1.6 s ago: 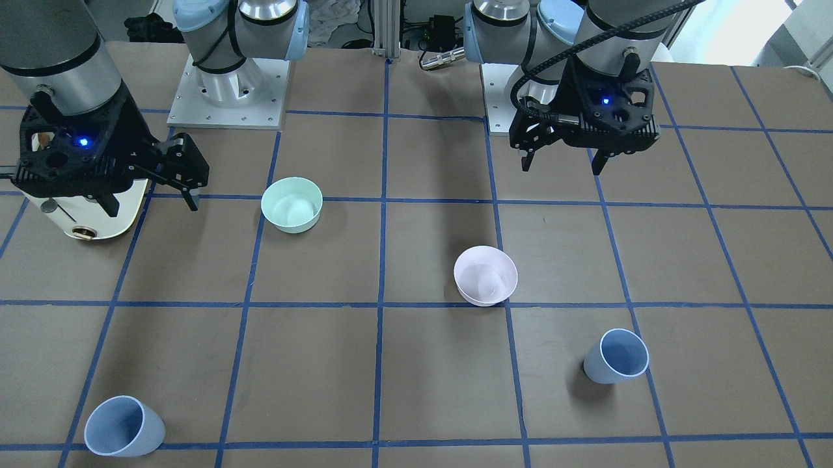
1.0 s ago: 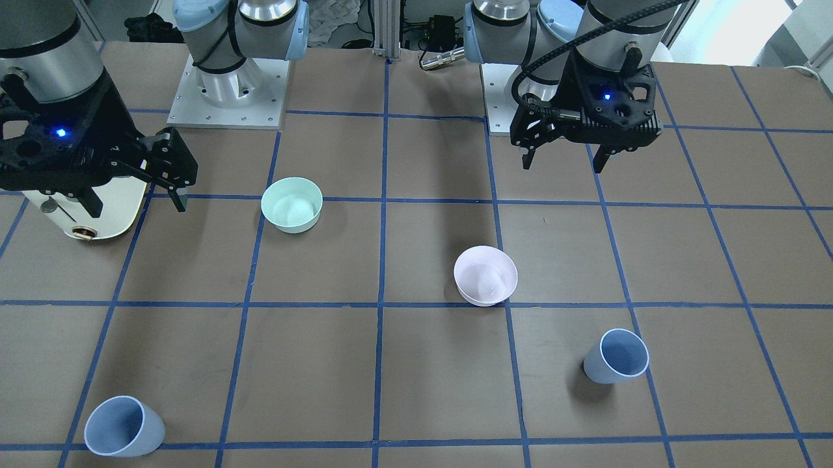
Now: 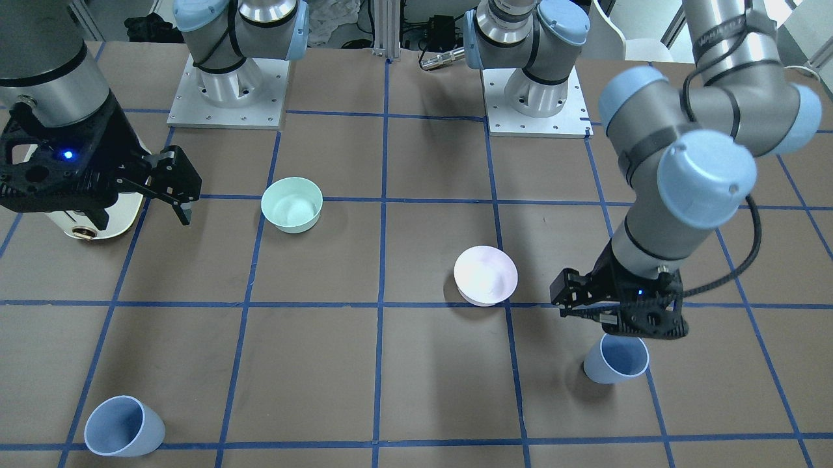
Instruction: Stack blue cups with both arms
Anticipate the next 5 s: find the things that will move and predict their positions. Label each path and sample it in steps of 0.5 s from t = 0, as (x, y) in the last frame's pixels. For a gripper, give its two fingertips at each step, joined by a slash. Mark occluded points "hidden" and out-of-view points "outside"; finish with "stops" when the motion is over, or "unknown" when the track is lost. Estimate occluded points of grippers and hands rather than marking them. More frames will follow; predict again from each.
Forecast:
blue cup: (616, 356) (616, 356) (616, 356) (594, 350) (515, 327) (437, 305) (381, 289) (376, 289) stops
blue cup: (124, 426) (124, 426) (124, 426) (124, 426) (124, 426) (124, 426) (124, 426) (124, 426) (124, 426) (150, 401) (181, 371)
robot's left gripper: (622, 314)/(564, 310) (620, 339)/(567, 337) (603, 341)/(578, 341) (581, 339)/(579, 339) (490, 323)/(488, 323) (389, 292)/(387, 292) (361, 273)/(359, 272) (376, 282)/(349, 277) (416, 272)/(358, 264) (511, 205)/(448, 203) (581, 169)/(518, 166)
robot's right gripper: (186, 220)/(110, 225) (188, 221)/(113, 226) (187, 232)/(112, 237) (122, 328)/(47, 328) (76, 404)/(7, 402) (99, 424)/(37, 424) (117, 419)/(57, 424) (114, 424)/(77, 424) (103, 427)/(94, 426) (88, 423)/(85, 423) (150, 377)/(147, 377)

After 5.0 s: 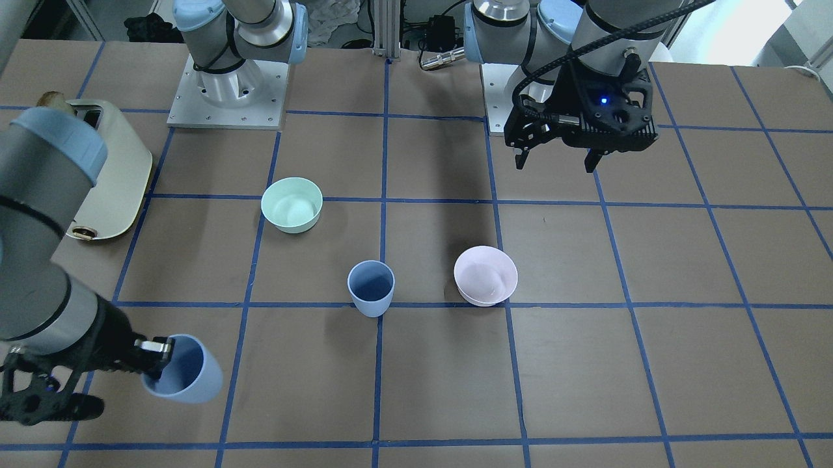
blue cup: (182, 369) (272, 312) (353, 262) (359, 265) (365, 268) (369, 272) stops
robot's left gripper: (583, 169)/(520, 166) (611, 171)/(546, 169) stops
robot's right gripper: (155, 373)/(152, 373) (251, 293)/(248, 293) (329, 256)/(326, 256) (342, 262)/(339, 261) (344, 265)/(341, 265) (344, 265)/(342, 265) (346, 269)/(343, 269) (350, 271)/(337, 270) (333, 276)/(280, 275) (223, 240)/(151, 244) (193, 198)/(119, 202)

